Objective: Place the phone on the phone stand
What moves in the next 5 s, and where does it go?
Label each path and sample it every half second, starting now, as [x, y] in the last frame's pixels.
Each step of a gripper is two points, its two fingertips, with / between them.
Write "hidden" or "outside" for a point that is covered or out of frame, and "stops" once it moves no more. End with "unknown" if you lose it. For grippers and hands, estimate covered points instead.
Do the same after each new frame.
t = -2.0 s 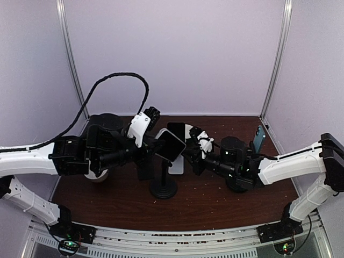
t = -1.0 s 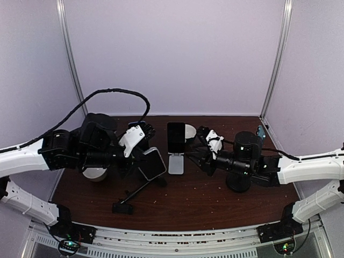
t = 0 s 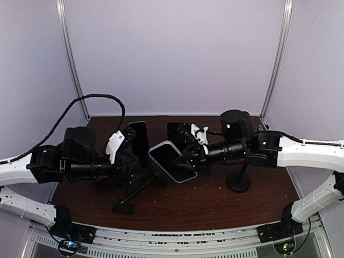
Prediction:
black phone with clear case: [173, 162] [185, 184] [197, 204] [198, 201] [198, 201] [200, 202] stops
black round-base phone stand: [140, 190] [140, 190] [140, 190] [141, 191] [151, 195] [152, 187] [154, 179] [150, 164] [150, 162] [148, 165] [144, 169]
left gripper: [141, 161]/[149, 177] [134, 184]/[136, 197] [129, 205]/[125, 215] [133, 208]/[130, 213] [136, 204]/[135, 211] [124, 170]/[129, 180] [111, 136]/[123, 149] [116, 143]/[130, 160] [130, 141]/[138, 155] [142, 140]/[143, 149] [147, 153]/[145, 159]
right gripper: [172, 164]/[175, 161] [184, 185]/[188, 181] [195, 203]/[200, 199] [192, 202]/[204, 193] [174, 195]/[176, 181] [166, 188]/[169, 179] [158, 182]/[161, 177] [146, 166]/[149, 163] [142, 163]/[146, 159] [144, 164]/[149, 158] [154, 170]/[162, 155]

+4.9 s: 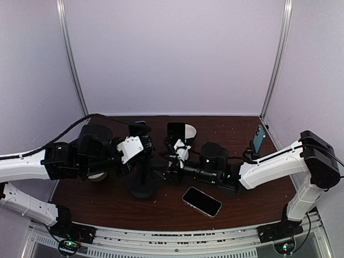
black round-base phone stand: [142, 169] [153, 171] [160, 179] [158, 185] stops
left gripper: [146, 152]/[143, 158] [153, 158]/[151, 165] [161, 180]/[160, 185] [153, 184]/[159, 191] [137, 179]/[152, 188] [122, 170]/[136, 185] [128, 169]/[140, 185] [134, 168]/[145, 184] [145, 176]/[151, 191] [150, 176]/[152, 183] [157, 175]/[158, 179]
right gripper: [152, 170]/[159, 154] [164, 173]/[172, 157] [170, 176]/[180, 161] [179, 174]/[192, 158] [175, 168]/[188, 152] [146, 158]/[160, 143] [146, 167]/[157, 155] [152, 177]/[158, 169] [153, 179]/[158, 171] [157, 178]/[162, 170] [168, 183]/[175, 170]

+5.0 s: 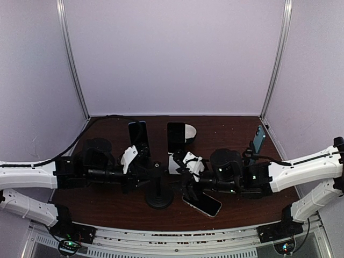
black round-base phone stand: [159, 185] [159, 185] [159, 184] [157, 184] [157, 183] [157, 183] [155, 183] stops
left gripper: [158, 175]/[158, 179] [158, 176]/[158, 180] [159, 176]/[158, 180] [158, 176]/[157, 180] [158, 175]/[158, 179] [158, 175]/[158, 179] [155, 175]/[155, 179] [153, 175]/[153, 179] [149, 171]/[153, 179] [151, 165]/[154, 176] [153, 165]/[153, 176]
right gripper: [169, 183]/[176, 170] [166, 177]/[171, 167] [163, 170]/[166, 165] [168, 166]/[170, 161] [170, 163]/[172, 159] [170, 163]/[172, 158] [167, 163]/[169, 159] [160, 166]/[162, 162] [154, 168]/[157, 163] stops

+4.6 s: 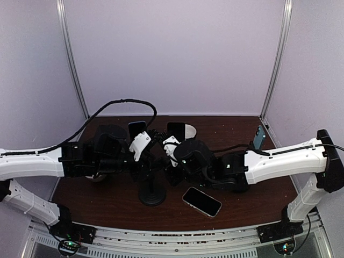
black round-base phone stand: [152, 183] [152, 184] [152, 184] [153, 184] [154, 182] [155, 182] [155, 184] [156, 185] [156, 185] [153, 189] [151, 192]
left gripper: [152, 164]/[154, 175] [153, 165]/[152, 177] [154, 166]/[151, 178] [158, 167]/[153, 177] [163, 164]/[160, 170] [164, 163]/[161, 169] [163, 165]/[159, 172] [161, 169]/[156, 176] [159, 168]/[156, 176] [144, 161]/[147, 171] [132, 154]/[139, 168]
right gripper: [154, 168]/[157, 163] [156, 168]/[159, 163] [157, 168]/[160, 163] [160, 167]/[163, 162] [167, 164]/[170, 160] [169, 163]/[171, 159] [168, 163]/[170, 159] [166, 165]/[168, 161] [167, 164]/[169, 160] [160, 168]/[166, 163] [167, 168]/[181, 162]

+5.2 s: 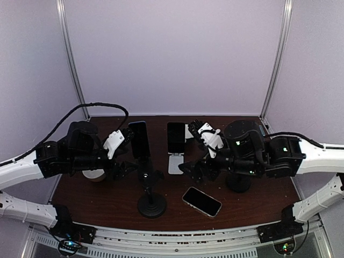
black phone with clear case: [202, 202] [202, 202] [202, 201] [202, 199] [187, 185] [165, 173] [160, 173] [159, 171] [157, 171] [154, 172] [154, 165]
left gripper: [129, 150]/[138, 167] [127, 152]/[138, 169] [130, 155]/[139, 172] [130, 155]/[139, 173] [131, 161]/[137, 180] [129, 173]/[134, 192] [137, 181]/[144, 199] [146, 183]/[153, 201] [145, 179]/[153, 197] [140, 178]/[149, 195] [138, 177]/[148, 197]
right gripper: [178, 167]/[196, 159] [193, 195]/[206, 198] [195, 205]/[205, 200] [197, 206]/[204, 195] [180, 196]/[192, 187] [155, 188]/[172, 181] [149, 189]/[167, 181] [149, 187]/[166, 179] [147, 186]/[165, 179] [143, 186]/[162, 181] [143, 179]/[163, 174]

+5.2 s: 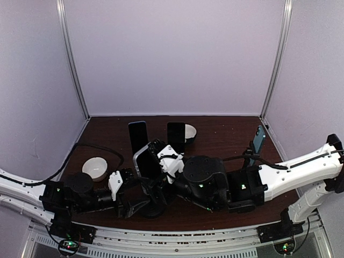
black phone with clear case: [151, 169] [162, 170] [160, 174] [165, 172] [185, 167] [199, 191] [198, 201] stops
left gripper: [142, 181]/[150, 200] [148, 182]/[155, 200] [145, 179]/[152, 197] [142, 177]/[151, 193] [145, 180]/[151, 190] [148, 183]/[150, 188] [147, 183]/[150, 188] [148, 182]/[150, 187] [148, 181]/[150, 186] [148, 180]/[149, 184] [147, 178]/[149, 183]
right gripper: [141, 183]/[160, 177] [153, 183]/[169, 177] [150, 187]/[168, 181] [155, 184]/[173, 179] [175, 176]/[192, 172] [193, 197]/[205, 190] [191, 204]/[205, 197] [173, 189]/[182, 182] [165, 181]/[172, 174] [163, 176]/[168, 170] [161, 171]/[164, 166]

